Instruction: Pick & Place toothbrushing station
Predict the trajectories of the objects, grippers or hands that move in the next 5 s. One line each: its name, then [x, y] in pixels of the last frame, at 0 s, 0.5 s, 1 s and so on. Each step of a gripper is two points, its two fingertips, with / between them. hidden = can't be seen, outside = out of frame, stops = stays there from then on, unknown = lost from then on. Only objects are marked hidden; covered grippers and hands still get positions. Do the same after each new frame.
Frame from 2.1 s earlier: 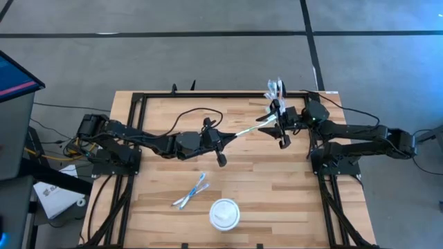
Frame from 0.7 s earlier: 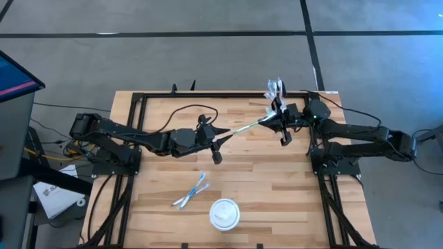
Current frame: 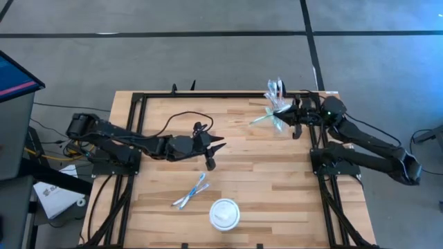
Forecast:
green and white toothbrush: [269, 116] [282, 113] [290, 112] [290, 113] [287, 114] [285, 115] [282, 116] stops
robot's right gripper: [273, 113]/[273, 113] [283, 112]/[283, 111] [291, 112]/[291, 112] [290, 111]/[290, 111] [286, 113]/[286, 113] [284, 116]/[284, 115] [281, 117]/[281, 117] [279, 117]/[280, 117] [279, 118]/[281, 116] [278, 113]/[281, 110] [279, 104]/[282, 101]

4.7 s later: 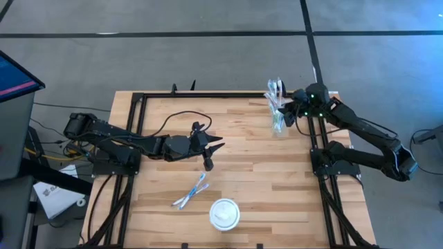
robot's left gripper: [223, 138]/[224, 143] [223, 140]/[224, 145] [223, 141]/[224, 145] [223, 141]/[224, 145] [220, 145]/[222, 150] [204, 166]/[206, 170] [190, 177]/[193, 180] [192, 182]/[194, 185] [194, 186]/[196, 189] stops
robot's right gripper: [278, 110]/[281, 107] [281, 110]/[284, 106] [281, 111]/[284, 107] [281, 107]/[285, 103] [282, 105]/[285, 101] [275, 118]/[277, 114] stops

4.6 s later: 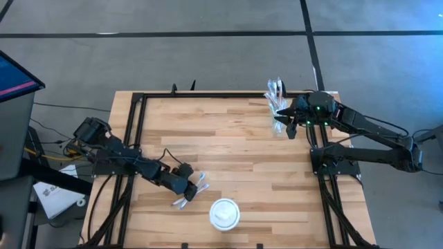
blue and white toothbrush: [192, 192] [197, 182] [201, 173] [206, 162] [214, 145] [221, 134] [237, 130] [248, 128] stops
robot's left gripper: [195, 187]/[197, 189] [197, 186]/[197, 186] [201, 173]/[201, 173] [209, 158]/[209, 158] [216, 141]/[216, 141] [216, 129]/[216, 129] [237, 125]/[237, 125] [251, 125]/[251, 125] stops
robot's right gripper: [275, 118]/[277, 113] [275, 118]/[277, 114] [275, 118]/[277, 114] [275, 118]/[277, 114] [273, 118]/[275, 113] [266, 121]/[267, 116] [259, 123]/[258, 117] [259, 123]/[258, 118] [256, 126]/[254, 120] stops

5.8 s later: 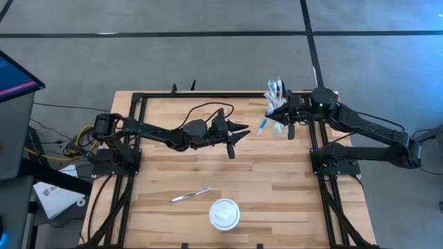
blue and white toothbrush: [265, 120] [278, 115] [284, 114] [284, 115] [283, 114] [283, 114] [282, 115] stops
robot's right gripper: [265, 116]/[265, 115] [279, 109]/[279, 109] [287, 107]/[287, 107] [289, 106]/[289, 106] [289, 106]/[289, 106] [286, 107]/[286, 106] [284, 111]/[284, 111] [283, 113]/[284, 112] [283, 112]/[284, 111] [283, 112]/[287, 108] [283, 110]/[288, 105]

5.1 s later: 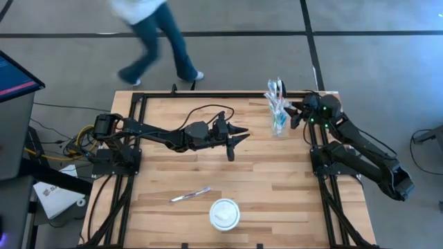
robot's left gripper: [248, 130]/[249, 134] [248, 135]/[249, 139] [233, 155]/[233, 159] [213, 170]/[214, 174] [200, 186]/[201, 189] [186, 193]/[188, 197] [182, 197]/[185, 202] [182, 197]/[185, 203] [182, 198]/[184, 202] [183, 196]/[185, 201] [183, 195]/[186, 199]
robot's right gripper: [284, 108]/[288, 104] [285, 103]/[290, 98] [280, 109]/[284, 104] [274, 121]/[275, 114] [273, 123]/[274, 118] stops

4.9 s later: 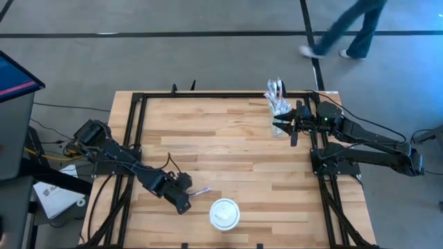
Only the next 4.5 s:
purple and white toothbrush: [190, 194] [190, 195] [191, 195] [198, 187] [210, 170] [223, 152] [230, 143] [237, 136] [241, 132] [241, 132]
robot's left gripper: [184, 194]/[186, 198] [181, 198]/[183, 202] [183, 200]/[183, 201] [188, 195]/[188, 196] [198, 176]/[198, 176] [217, 156]/[217, 156] [235, 146]/[235, 147] [240, 138]/[240, 139] stops
robot's right gripper: [273, 123]/[274, 118] [273, 123]/[274, 118] [273, 123]/[274, 118] [273, 124]/[274, 118] [271, 127]/[272, 121] [265, 128]/[265, 123] [264, 132]/[264, 125] [256, 134]/[256, 127] [250, 132]/[249, 126] [244, 132]/[243, 126]

